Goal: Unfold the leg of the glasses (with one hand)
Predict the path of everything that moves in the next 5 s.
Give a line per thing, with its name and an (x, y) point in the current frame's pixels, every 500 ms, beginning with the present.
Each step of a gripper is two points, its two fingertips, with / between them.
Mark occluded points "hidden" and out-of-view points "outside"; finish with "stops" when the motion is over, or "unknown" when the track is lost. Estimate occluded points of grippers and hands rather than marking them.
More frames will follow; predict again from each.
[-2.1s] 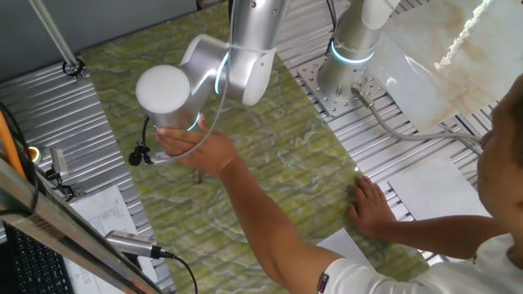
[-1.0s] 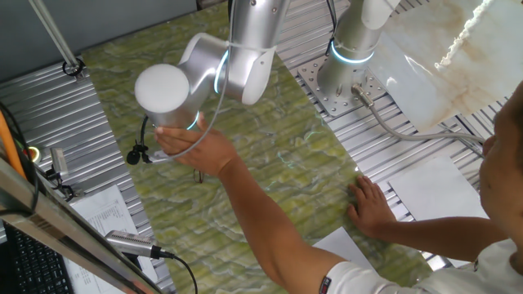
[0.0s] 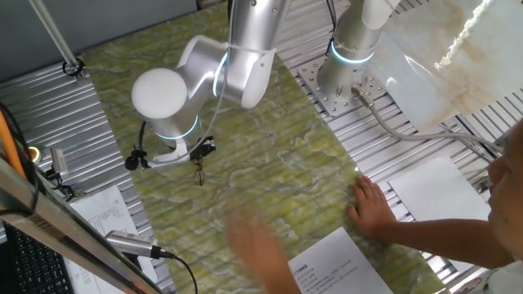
dark-framed glasses: (201, 165) (201, 165) (201, 164) (201, 164) (201, 163) (201, 162) (202, 160) (203, 159) stops
gripper: (199, 159)/(198, 159) (198, 159)/(198, 159) (197, 156)/(197, 156) (197, 155)/(196, 155) (196, 153)/(196, 153) (196, 152)/(196, 152) (198, 149)/(198, 149) (200, 147)/(200, 147) (200, 145)/(200, 145) stops

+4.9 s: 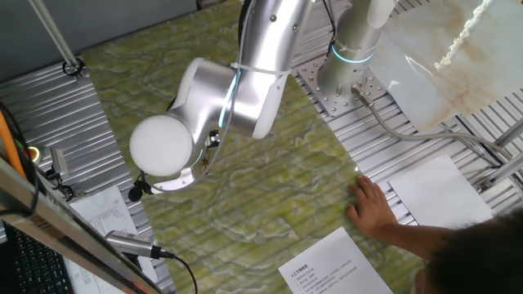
gripper: (202, 143)/(202, 143) (205, 146)/(204, 146) (207, 145)/(204, 146) (208, 143)/(201, 144) (207, 143)/(200, 143) (207, 144)/(201, 143) (207, 146)/(200, 144) (198, 154)/(191, 151) stops

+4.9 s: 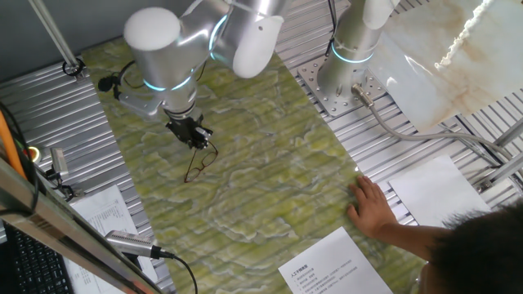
dark-framed glasses: (201, 159) (201, 159) (202, 158) (202, 158) (203, 157) (205, 159) (207, 159) (208, 159) (214, 162) (215, 169) (215, 170)
gripper: (199, 150)/(193, 148) (201, 153)/(195, 151) (198, 153)/(198, 153) (198, 151)/(198, 151) (198, 151)/(198, 151) (205, 156)/(204, 156) (209, 157)/(208, 156) (209, 155)/(209, 155) (214, 158)/(213, 158) (217, 161)/(217, 161) (221, 161)/(214, 160)

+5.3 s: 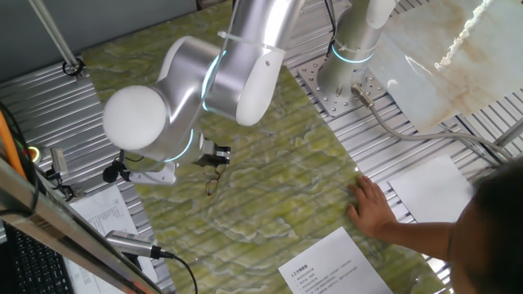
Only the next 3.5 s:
gripper: (221, 161)/(214, 161) (218, 156)/(211, 154) (207, 137)/(205, 136) (199, 122)/(199, 122) (191, 111)/(191, 111) (187, 105)/(187, 105) stops

